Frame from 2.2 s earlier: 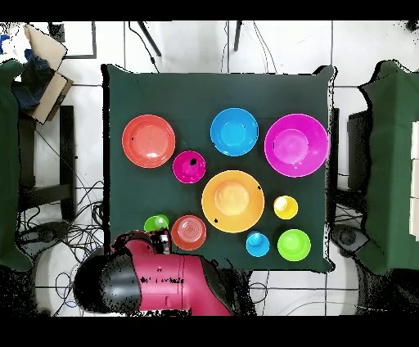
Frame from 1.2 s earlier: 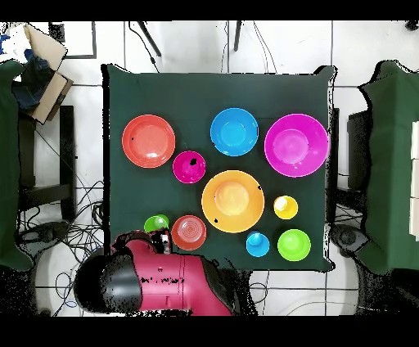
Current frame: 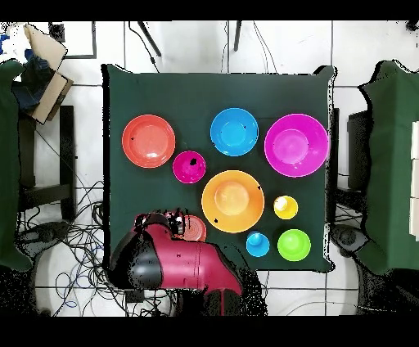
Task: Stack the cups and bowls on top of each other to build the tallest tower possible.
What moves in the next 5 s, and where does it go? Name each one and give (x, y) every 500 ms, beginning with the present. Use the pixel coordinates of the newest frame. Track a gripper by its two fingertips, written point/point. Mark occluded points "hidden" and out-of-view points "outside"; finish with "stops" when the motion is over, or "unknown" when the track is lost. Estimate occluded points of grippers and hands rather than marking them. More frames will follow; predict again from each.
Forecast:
gripper: (161, 208)/(177, 207) (163, 208)/(177, 207) (164, 210)/(178, 209) (164, 208)/(178, 207) (164, 208)/(179, 207) (177, 205)/(191, 205) (181, 207)/(197, 207) (173, 228)/(189, 228) (169, 236)/(184, 235) (165, 224)/(180, 223) (166, 205)/(180, 204)

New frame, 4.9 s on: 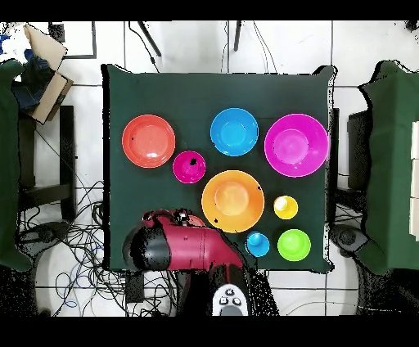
gripper: (166, 207)/(180, 206) (169, 187)/(183, 186) (170, 173)/(184, 172) (170, 170)/(184, 169) (181, 172)/(195, 172) (201, 177)/(215, 179) (200, 181)/(214, 182) (198, 182)/(212, 184) (198, 182)/(212, 183) (200, 175)/(214, 176) (200, 175)/(213, 175)

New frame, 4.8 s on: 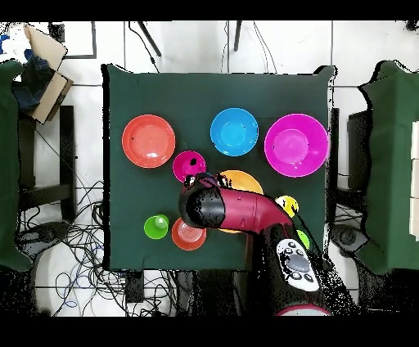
gripper: (200, 174)/(214, 174) (199, 177)/(212, 177) (196, 182)/(209, 181) (195, 186)/(207, 185) (195, 187)/(208, 186) (195, 188)/(208, 186) (197, 186)/(210, 185) (194, 186)/(208, 185) (179, 186)/(194, 185) stops

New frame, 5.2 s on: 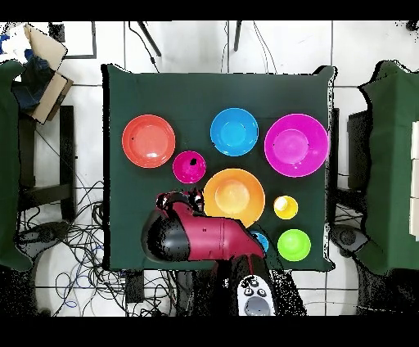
gripper: (178, 188)/(193, 187) (180, 194)/(194, 193) (193, 194)/(207, 194) (200, 193)/(214, 194) (195, 194)/(208, 194) (192, 196)/(205, 196) (191, 197)/(204, 196) (198, 199)/(198, 199) stops

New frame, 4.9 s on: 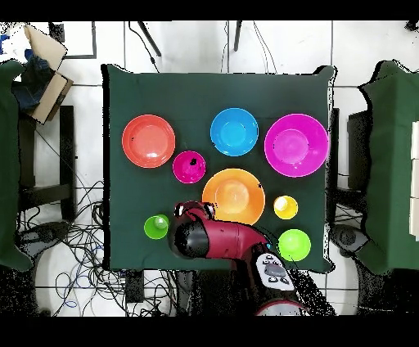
large orange bowl: (234, 199) (234, 199) (234, 199) (234, 199) (233, 199) (229, 198) (225, 198) (226, 196) (231, 195) stops
gripper: (197, 200)/(197, 200) (191, 200)/(204, 200) (191, 200)/(204, 199) (192, 199)/(205, 199) (192, 203)/(204, 203) (191, 211)/(203, 211) (194, 211)/(206, 211) (195, 209)/(207, 209) (202, 204)/(205, 204) stops

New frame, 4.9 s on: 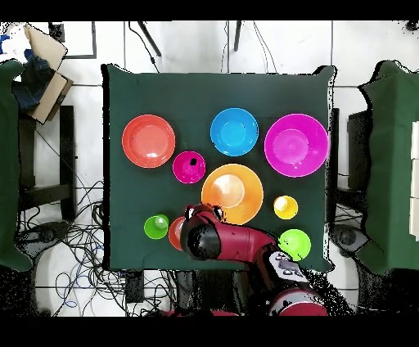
large orange bowl: (232, 194) (231, 194) (230, 198) (228, 199) (228, 198) (228, 202) (224, 209) (222, 207) (221, 200) (218, 196) (202, 191)
gripper: (203, 203)/(205, 203) (204, 201)/(205, 201) (202, 201)/(202, 201) (201, 202)/(201, 202) (201, 201)/(201, 201) (201, 202)/(201, 202) (196, 213)/(196, 213) (189, 222)/(189, 222) (193, 206)/(193, 206) (194, 200)/(194, 200) (175, 194)/(175, 194)

